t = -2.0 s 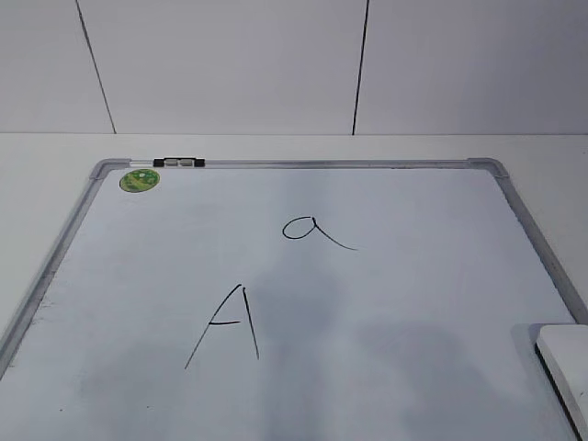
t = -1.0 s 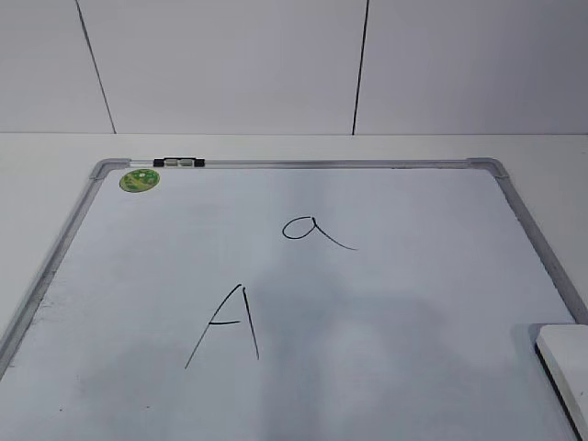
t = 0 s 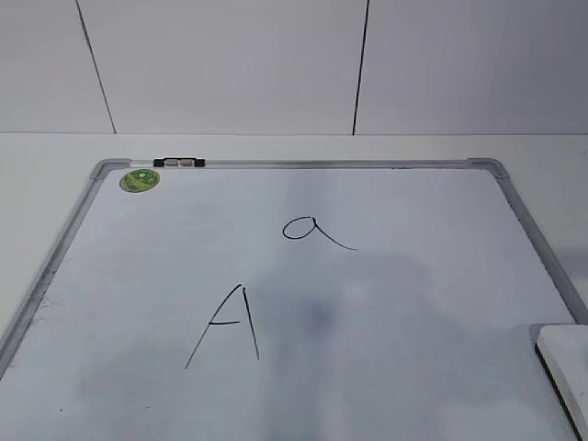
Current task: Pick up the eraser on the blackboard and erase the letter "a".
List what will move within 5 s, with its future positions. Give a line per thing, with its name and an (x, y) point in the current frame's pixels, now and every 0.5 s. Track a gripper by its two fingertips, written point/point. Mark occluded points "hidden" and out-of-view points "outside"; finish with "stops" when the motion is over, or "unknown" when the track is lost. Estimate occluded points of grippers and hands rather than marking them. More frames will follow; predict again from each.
right gripper: outside outside outside outside outside outside (583, 386)/(586, 379) (582, 386)/(586, 379) (581, 387)/(586, 379) (575, 391)/(586, 383) (563, 399)/(586, 390)

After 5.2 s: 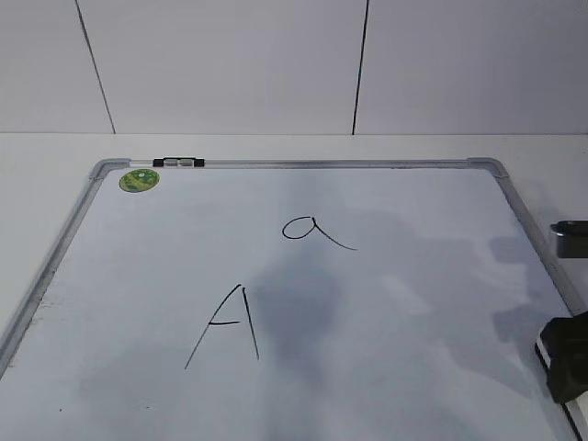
white eraser with black felt: (586, 388) (586, 388) (586, 388) (586, 385) (586, 355) (586, 341) hidden hidden hidden hidden hidden
right gripper: (559, 402)/(586, 393) (557, 404)/(586, 395) (558, 407)/(586, 397) (561, 403)/(586, 394) (568, 375)/(586, 366) outside outside outside outside outside outside

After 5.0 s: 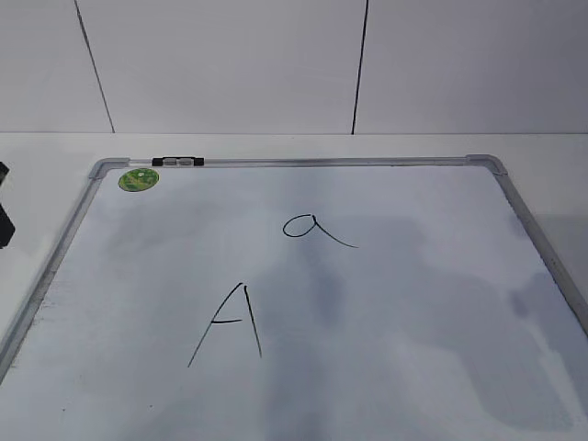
white eraser with black felt: hidden hidden hidden hidden hidden hidden (586, 312) (535, 271) (439, 246) (376, 235) (343, 240)
left gripper: (5, 245)/(0, 248) (31, 253)/(7, 256) (42, 267)/(18, 270) (45, 271)/(22, 274) (48, 278)/(26, 281) (49, 278)/(34, 280) stops
right gripper: outside outside outside outside outside outside outside (514, 288)/(554, 269) (405, 251)/(471, 229) (347, 240)/(402, 218) (315, 247)/(366, 222)

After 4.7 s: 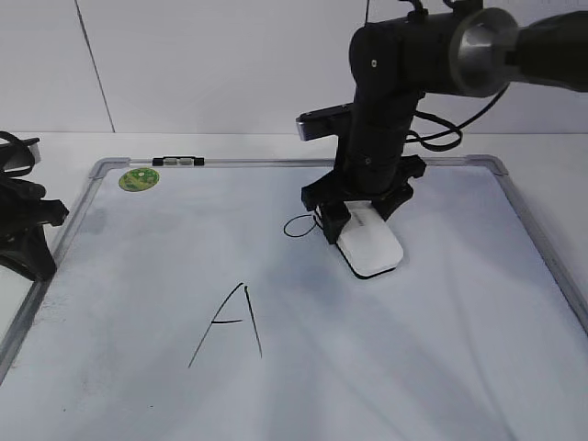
white eraser with black felt: (359, 238) (330, 242) (301, 246) (298, 246) (304, 246) (303, 222) (379, 197) (497, 236) (569, 256) (541, 273) (541, 271)
right gripper: (332, 243)/(384, 220) (302, 250)/(352, 223) (273, 257)/(321, 225) (270, 258)/(317, 225) (275, 258)/(321, 223) (272, 233)/(321, 198) (343, 207)/(403, 173) (459, 243)/(530, 220) (529, 260)/(586, 246) (506, 276)/(578, 269) (507, 275)/(578, 267)

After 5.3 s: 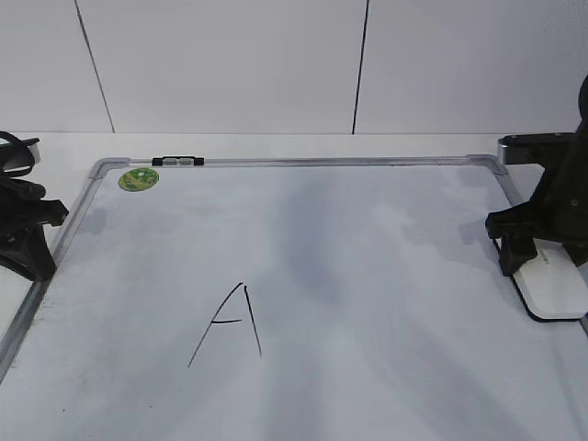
left gripper: (49, 278)/(35, 280) (49, 278)/(35, 280) (48, 277)/(33, 279) (49, 240)/(18, 244) (17, 185)/(0, 189) outside outside outside outside outside outside
right gripper: (507, 275)/(579, 266) (504, 261)/(573, 258) (550, 230)/(586, 226) (577, 185)/(586, 181) outside outside outside outside outside outside outside

